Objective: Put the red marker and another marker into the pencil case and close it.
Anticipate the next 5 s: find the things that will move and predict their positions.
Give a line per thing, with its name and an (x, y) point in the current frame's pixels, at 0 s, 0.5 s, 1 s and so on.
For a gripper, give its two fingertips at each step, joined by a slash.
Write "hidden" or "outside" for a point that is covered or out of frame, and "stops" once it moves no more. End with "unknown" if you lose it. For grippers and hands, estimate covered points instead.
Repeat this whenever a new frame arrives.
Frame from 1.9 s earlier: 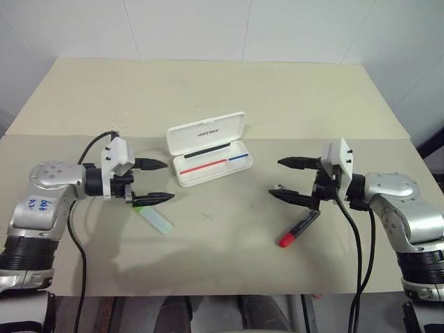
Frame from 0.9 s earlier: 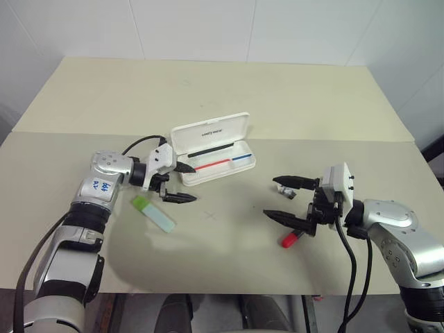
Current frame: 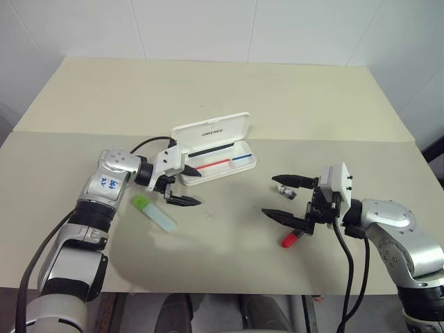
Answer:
white pencil case: (214, 148) (214, 148) (217, 150) (217, 157) (218, 166) (229, 195) (228, 202) stops
left gripper: (202, 176)/(201, 203) (203, 175)/(203, 199) (201, 176)/(202, 189) (197, 187)/(198, 193) (197, 203)/(199, 209) (204, 226)/(205, 232) (210, 219)/(208, 247) (219, 209)/(219, 247) (203, 199)/(205, 239) (179, 195)/(185, 236) (174, 192)/(181, 233)
right gripper: (271, 178)/(262, 210) (272, 177)/(262, 209) (277, 179)/(268, 211) (292, 183)/(284, 215) (307, 188)/(301, 219) (316, 194)/(311, 224) (317, 189)/(311, 220) (309, 197)/(306, 231) (298, 206)/(304, 240) (296, 208)/(304, 240) (299, 215)/(304, 234)

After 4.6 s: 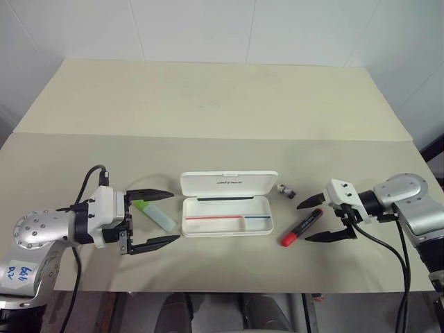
red and black marker: (302, 227) (301, 226) (304, 217) (277, 203) (237, 201) (223, 206) (224, 204) (224, 203) (224, 203) (226, 203) (228, 202)
green-capped highlighter: (154, 213) (154, 213) (154, 213) (154, 213) (152, 214) (151, 215) (151, 215) (151, 215) (151, 215) (151, 208) (151, 196)
left gripper: (174, 195)/(180, 236) (174, 191)/(181, 232) (174, 189)/(181, 229) (170, 187)/(177, 225) (166, 185)/(173, 224) (165, 185)/(172, 223) (165, 186)/(173, 223) (146, 186)/(149, 223) (150, 193)/(145, 225) (151, 193)/(147, 218) (147, 188)/(147, 205)
right gripper: (296, 208)/(305, 239) (300, 217)/(304, 233) (307, 214)/(308, 222) (281, 199)/(281, 208) (243, 197)/(243, 207) (228, 199)/(229, 215) (226, 193)/(228, 227) (254, 198)/(262, 238) (272, 198)/(277, 236) (281, 194)/(283, 232) (287, 191)/(289, 228)

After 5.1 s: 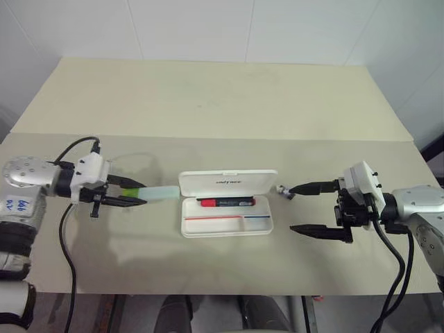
green-capped highlighter: (151, 194) (190, 195) (216, 214) (212, 221) (214, 225) stops
small grey and white eraser: (287, 191) (287, 191) (287, 191) (287, 191) (287, 191) (287, 191) (287, 191) (287, 188) (307, 168) (278, 198) (267, 218)
left gripper: (146, 187)/(147, 202) (185, 187)/(185, 204) (210, 206)/(210, 223) (207, 214)/(207, 229) (211, 209)/(212, 235) (210, 202)/(208, 237) (200, 194)/(197, 236) (195, 192)/(193, 233) (194, 185)/(193, 226) (188, 185)/(187, 225) (187, 189)/(187, 227)
right gripper: (289, 191)/(290, 228) (296, 188)/(296, 223) (314, 198)/(316, 235) (311, 194)/(310, 230) (310, 194)/(309, 229) (301, 185)/(296, 213) (291, 178)/(284, 200) (287, 185)/(281, 192) (302, 165)/(298, 171) (271, 192)/(270, 202) (264, 213)/(264, 223)

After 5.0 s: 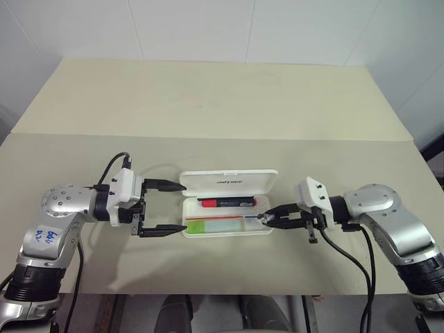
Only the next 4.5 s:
white pencil case: (228, 203) (228, 203) (228, 203) (228, 203) (229, 204) (229, 205) (230, 212) stops
left gripper: (187, 189)/(187, 227) (187, 187)/(189, 225) (180, 176)/(185, 212) (173, 166)/(174, 173) (190, 169)/(191, 174) (208, 173)/(208, 176) (218, 200)/(218, 203) (213, 213)/(212, 216) (218, 207)/(217, 210) (190, 194)/(187, 216)
right gripper: (264, 213)/(264, 223) (254, 205)/(257, 236) (271, 203)/(279, 242) (287, 187)/(289, 224) (305, 180)/(306, 217) (323, 173)/(322, 210) (326, 173)/(325, 209) (325, 173)/(324, 210) (319, 173)/(318, 209) (310, 165)/(311, 200)

